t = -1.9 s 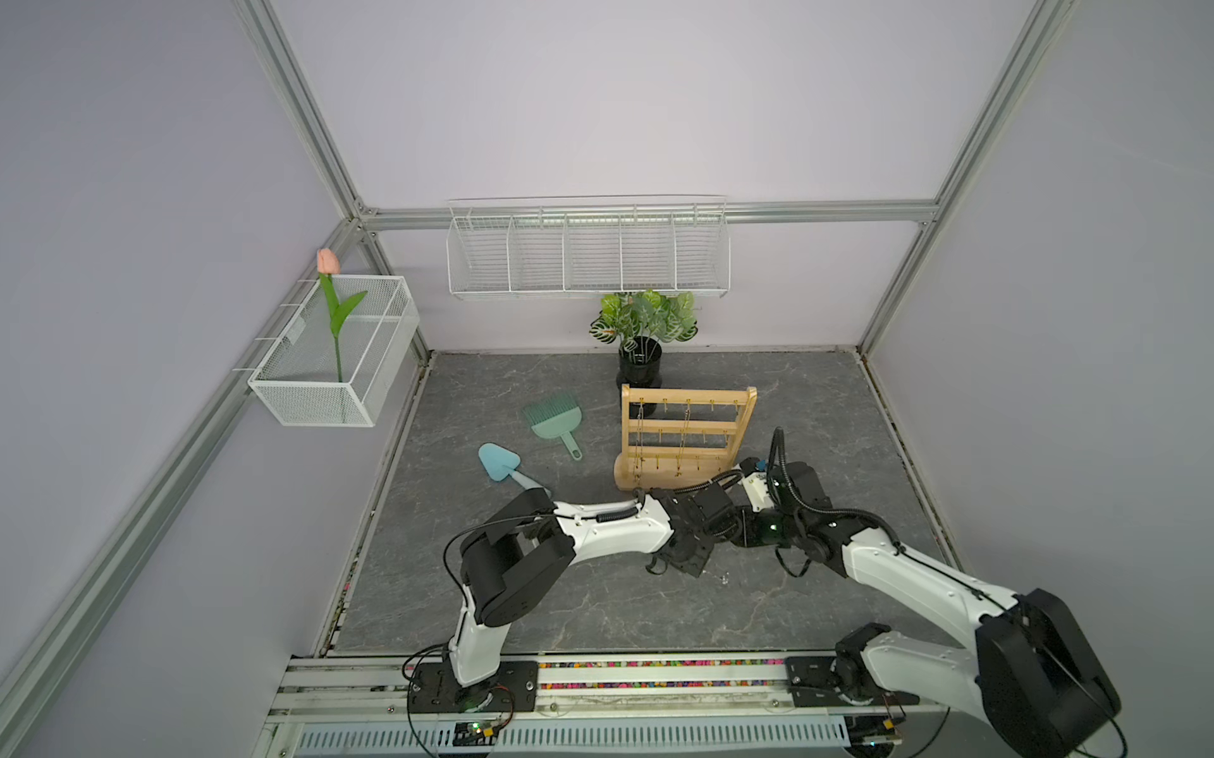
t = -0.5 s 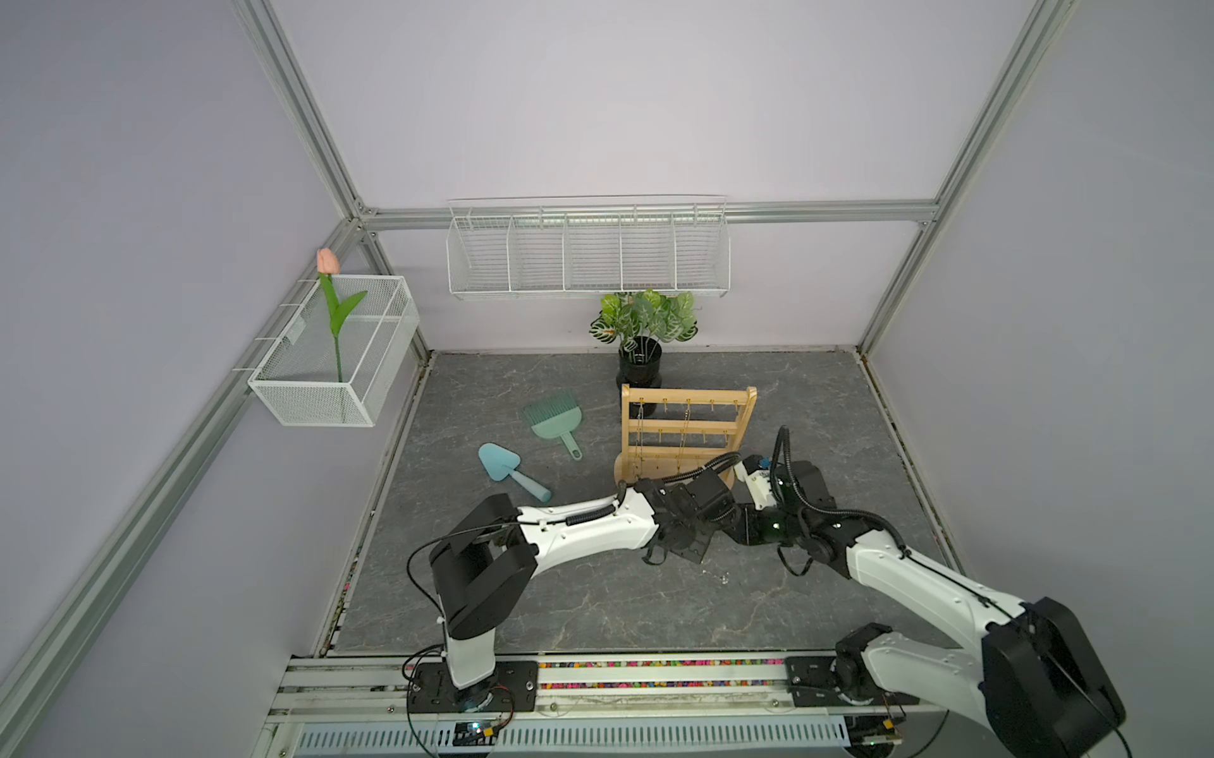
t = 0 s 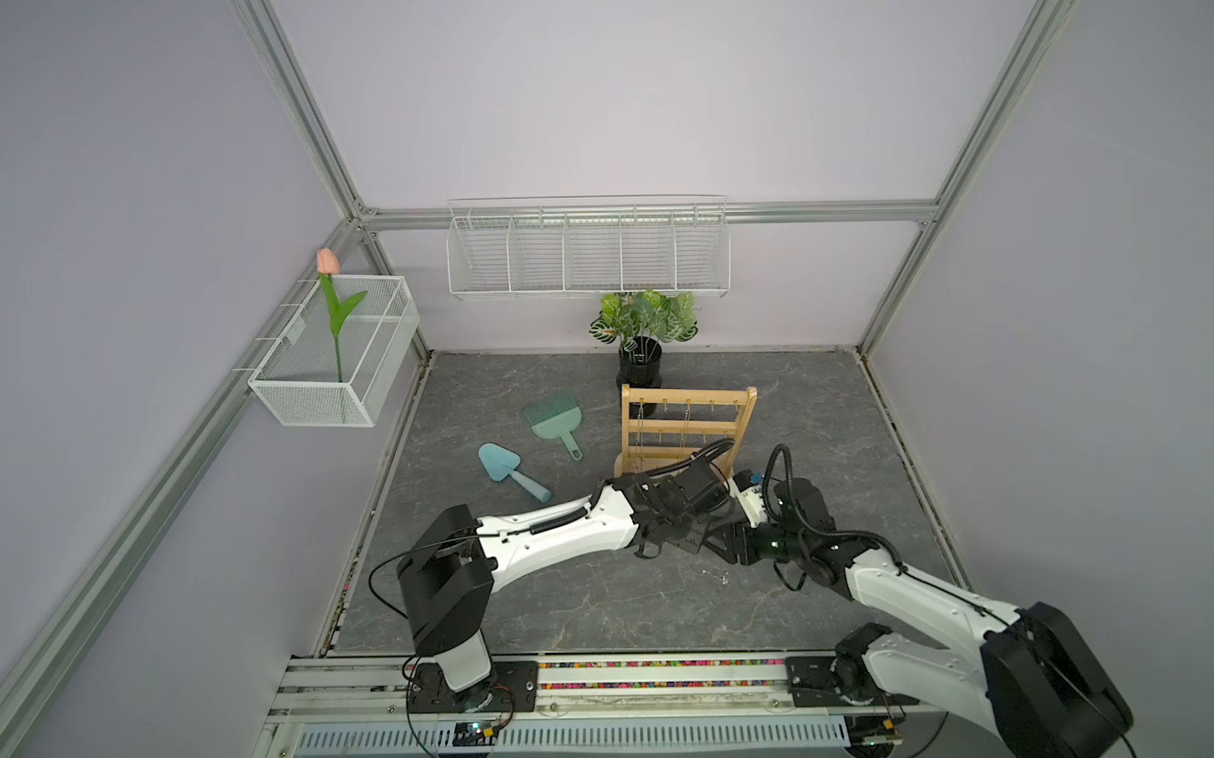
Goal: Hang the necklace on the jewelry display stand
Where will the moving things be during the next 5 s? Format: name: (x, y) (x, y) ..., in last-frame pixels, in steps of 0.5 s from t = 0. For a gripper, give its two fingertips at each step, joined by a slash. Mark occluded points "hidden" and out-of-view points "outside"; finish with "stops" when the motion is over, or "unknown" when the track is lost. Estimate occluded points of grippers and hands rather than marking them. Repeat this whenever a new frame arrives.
robot's left gripper: (686, 525)/(687, 525) (688, 516)/(688, 516) (686, 512)/(686, 512) (673, 547)/(685, 553) (679, 551)/(686, 555) (681, 553)/(682, 553) (685, 545)/(685, 545) (687, 520)/(688, 520) (684, 507)/(684, 507) (670, 540)/(682, 545) (678, 537)/(684, 540)
robot's right gripper: (700, 539)/(714, 534) (681, 538)/(696, 522) (680, 532)/(693, 519) (707, 523)/(724, 521) (711, 525)/(728, 523) (711, 522)/(729, 521) (712, 522)/(729, 520) (703, 531)/(719, 527) (686, 538)/(703, 524) (707, 516)/(726, 512) (705, 523)/(724, 519)

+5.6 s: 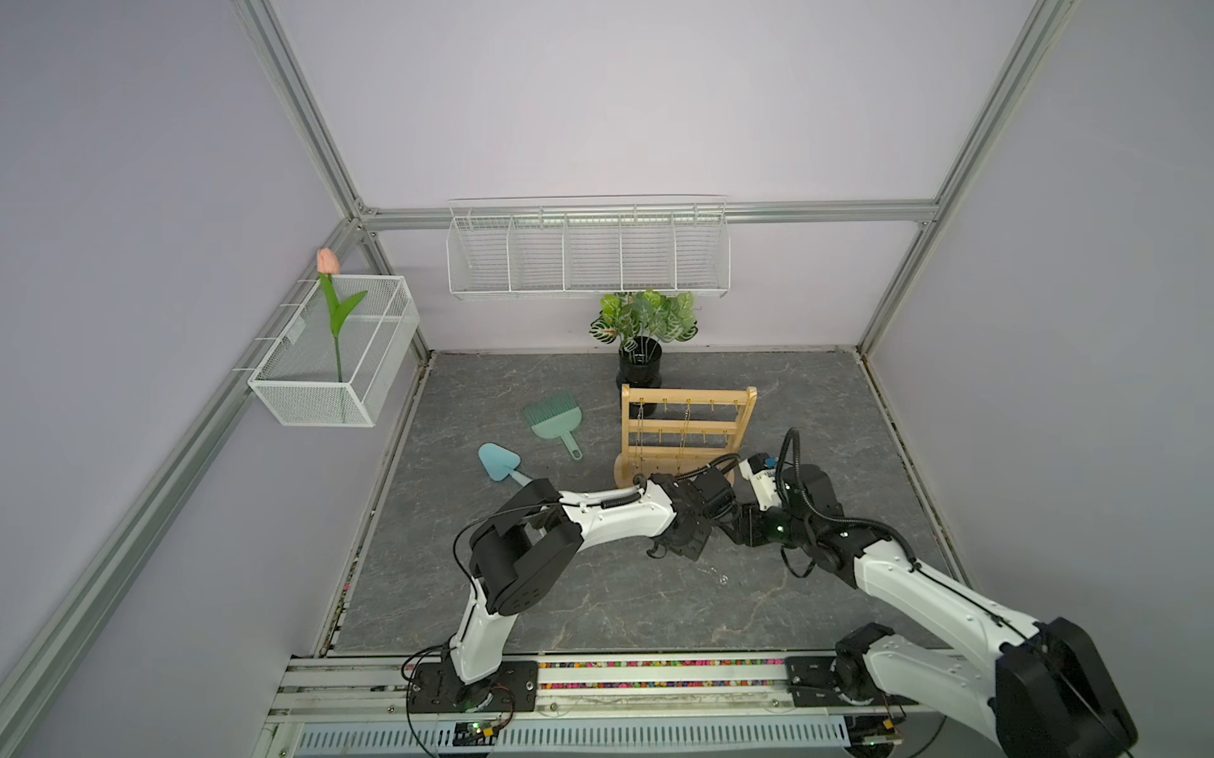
robot's left gripper: (682, 544)/(682, 544) (679, 540)/(680, 540) (678, 533)/(686, 536) (647, 523)/(660, 527) (628, 521)/(641, 524) (614, 517)/(627, 518) (615, 516)/(628, 517) (615, 515)/(628, 517) (615, 515)/(628, 517) (614, 515)/(627, 516) (624, 521)/(637, 522)
robot's right gripper: (713, 518)/(731, 514) (712, 519)/(730, 516) (708, 528)/(726, 525) (711, 570)/(730, 564) (701, 569)/(721, 559) (700, 564)/(707, 559) (703, 560)/(704, 560) stops

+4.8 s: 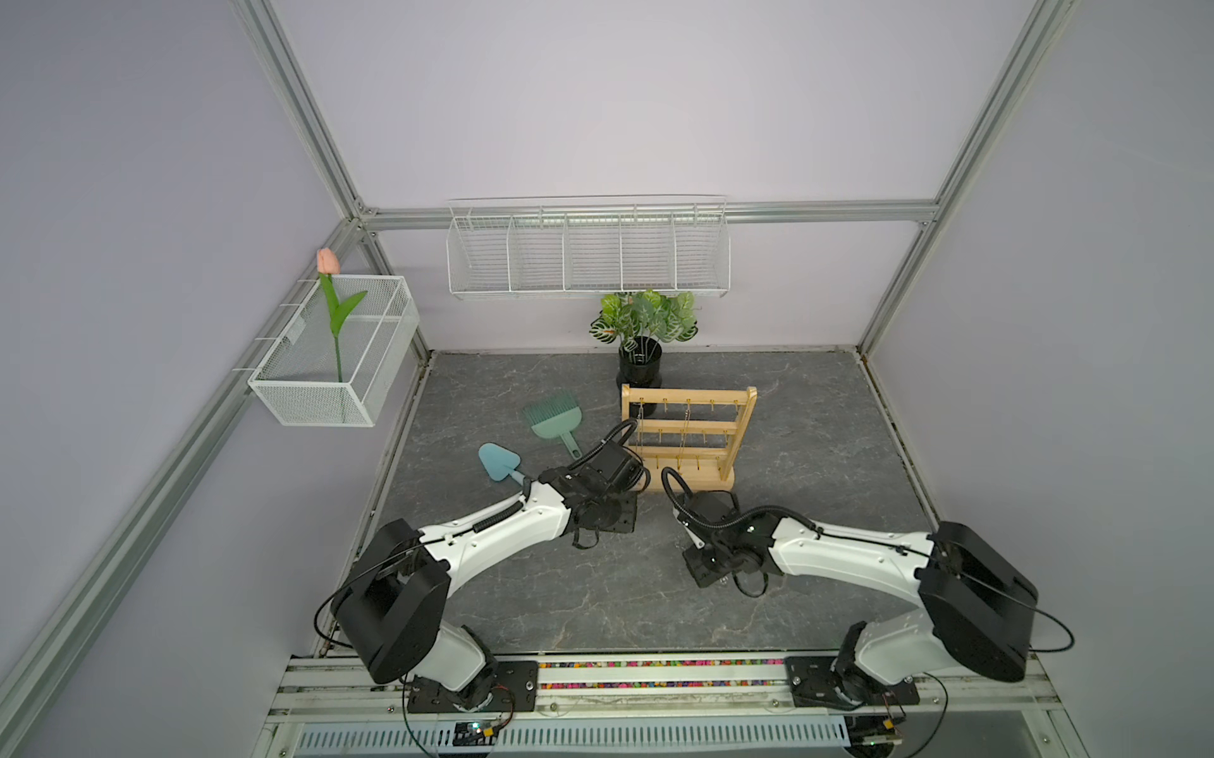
robot's left gripper: (615, 516)/(628, 517) (644, 526)/(658, 529) (666, 538)/(682, 543) (678, 539)/(691, 545) (637, 527)/(652, 530) (630, 529)/(646, 530) (628, 527)/(643, 529) (626, 525)/(642, 527) (627, 527)/(643, 529) (641, 534)/(656, 537) (653, 525)/(668, 531)
robot's right gripper: (696, 563)/(697, 562) (697, 548)/(698, 547) (697, 529)/(698, 528) (696, 514)/(697, 514) (688, 548)/(702, 542) (681, 555)/(692, 551) (681, 560)/(691, 557) (685, 558)/(687, 557) (693, 556)/(695, 555) (695, 545)/(696, 545) (693, 543)/(707, 540)

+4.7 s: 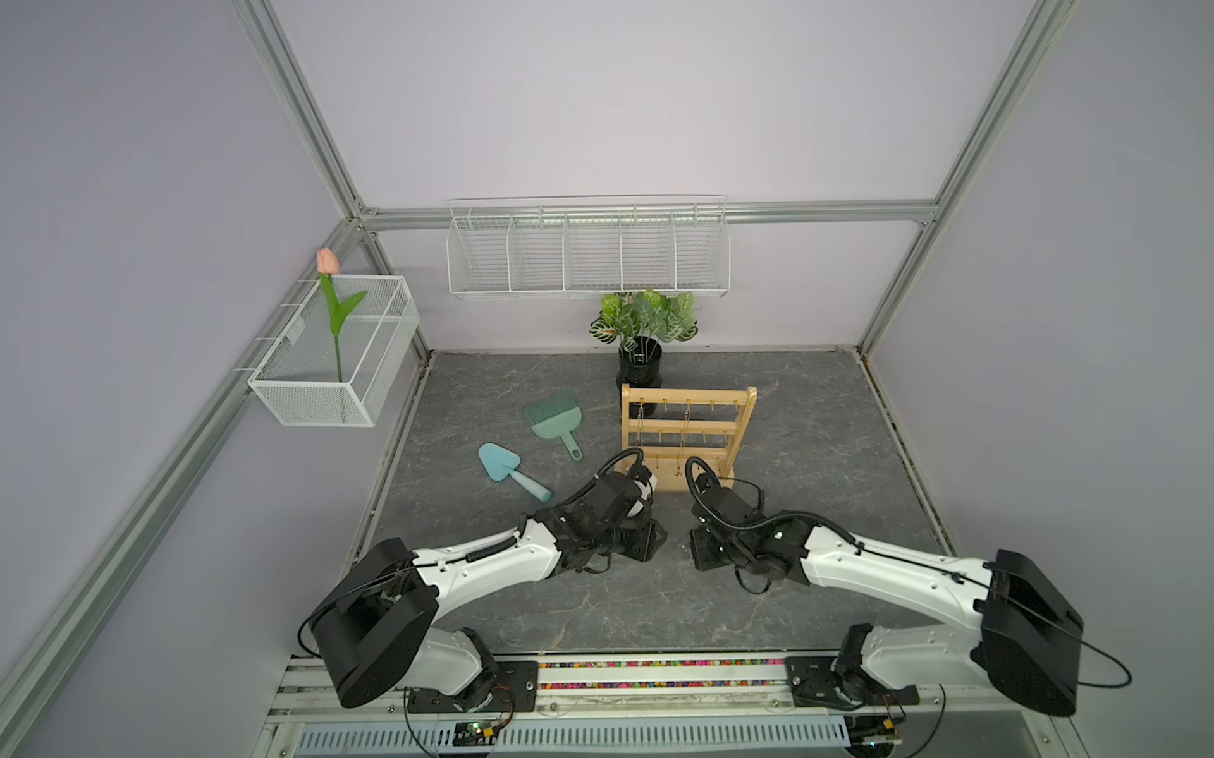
robot's left gripper: (650, 533)/(666, 538) (641, 521)/(656, 526) (639, 521)/(654, 526) (637, 520)/(652, 524) (637, 520)/(653, 524) (654, 521)/(668, 527) (673, 507)/(687, 521) (681, 507)/(695, 522) (686, 511)/(693, 519) (689, 516)/(692, 519) (692, 519)/(692, 519)
robot's right gripper: (696, 541)/(698, 541) (693, 556)/(709, 552) (686, 553)/(697, 550) (691, 554)/(693, 553) (692, 543)/(693, 543) (692, 517)/(694, 517) (692, 494)/(693, 493) (690, 482)/(692, 482) stops

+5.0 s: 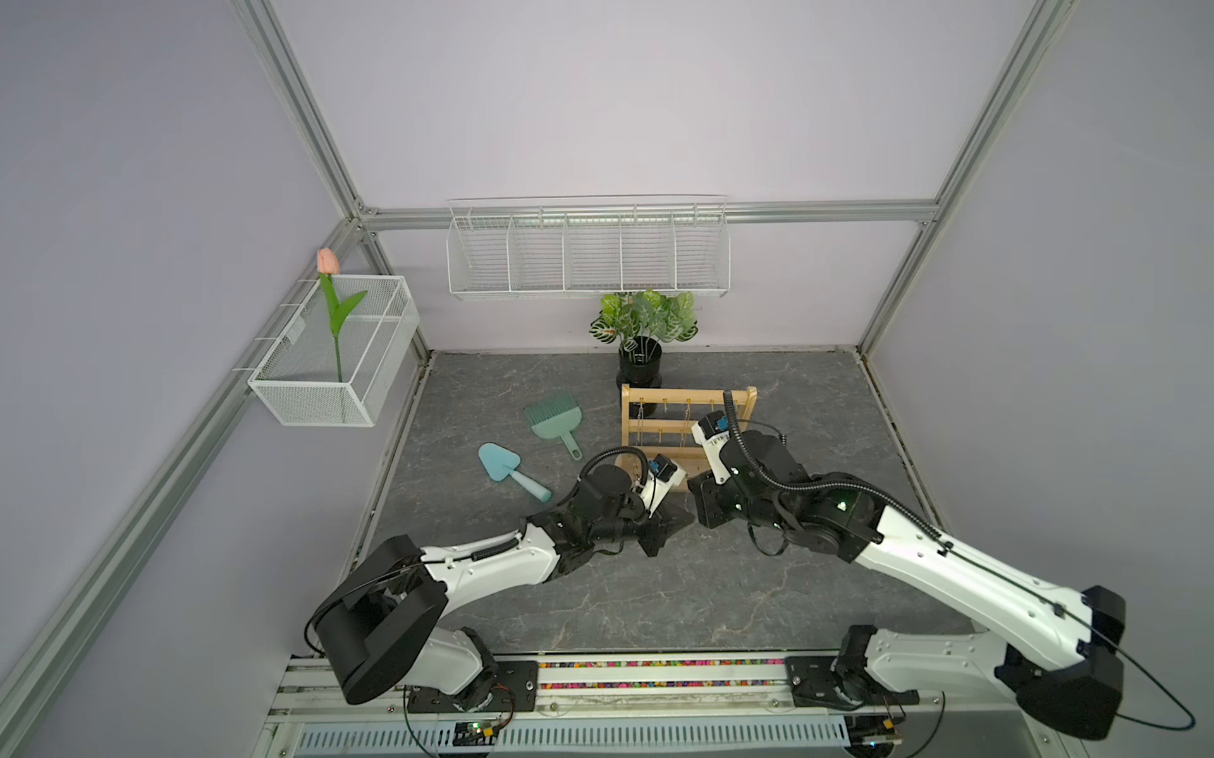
thin silver necklace: (694, 532) (698, 531) (702, 530) (706, 527) (711, 523) (714, 524) (709, 519) stops
robot's left gripper: (692, 519)/(692, 519) (706, 519)/(706, 519) (713, 507)/(713, 507) (715, 493)/(715, 494) stops
robot's right gripper: (689, 483)/(691, 482) (686, 493)/(701, 488) (711, 493)/(729, 487) (703, 507)/(717, 499) (712, 499)/(724, 492) (712, 502)/(720, 495) (710, 498)/(718, 490) (707, 496)/(714, 489) stops

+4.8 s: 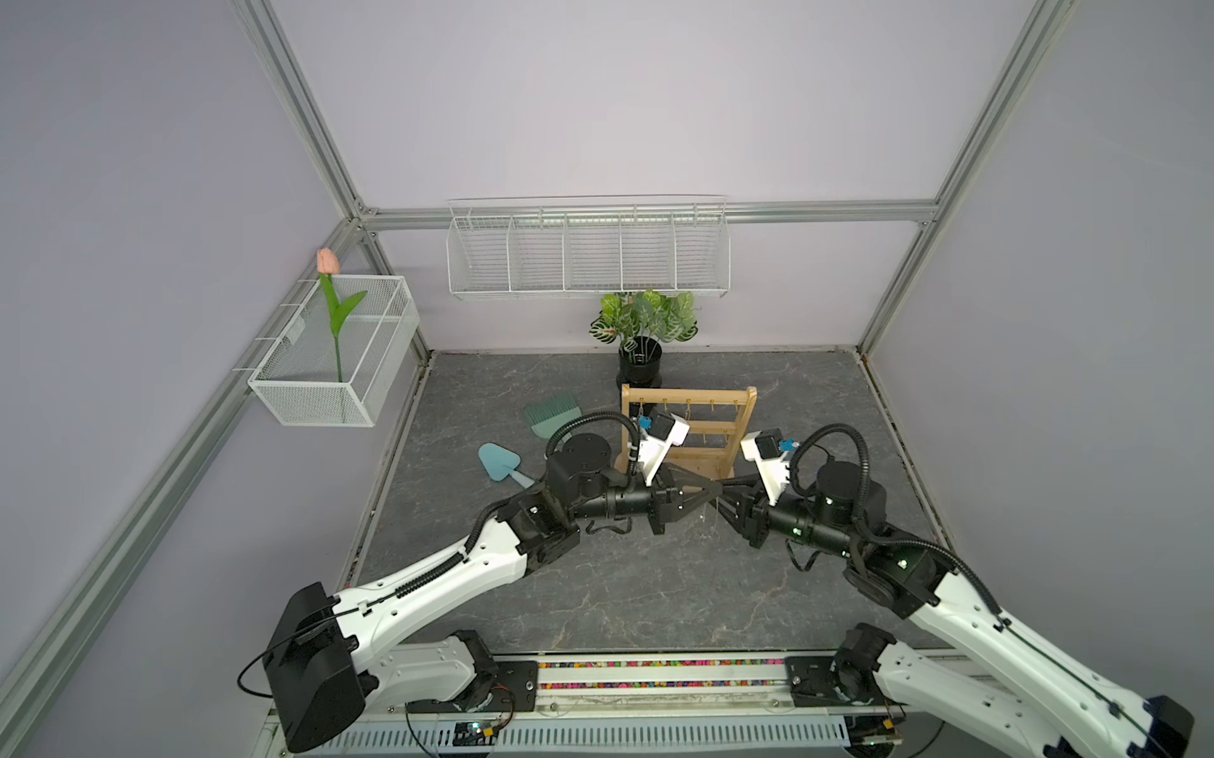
thin silver necklace: (709, 514) (711, 507) (713, 501) (715, 495) (715, 492) (715, 490) (715, 488) (715, 486) stops
robot's left gripper: (719, 489)/(720, 489) (720, 487)/(720, 488) (717, 484)/(721, 489) (714, 479)/(719, 484) (713, 477)/(718, 483) (712, 476)/(719, 484) (711, 475)/(714, 479) (710, 472)/(711, 473) (709, 471)/(715, 476) (701, 463)/(709, 471) (702, 462)/(714, 472)
robot's right gripper: (703, 491)/(708, 485) (706, 483)/(707, 482) (712, 474)/(712, 473) (718, 468)/(719, 467) (719, 466)/(720, 465) (719, 464)/(720, 463) (720, 464)/(721, 463) (720, 462)/(720, 461) stops

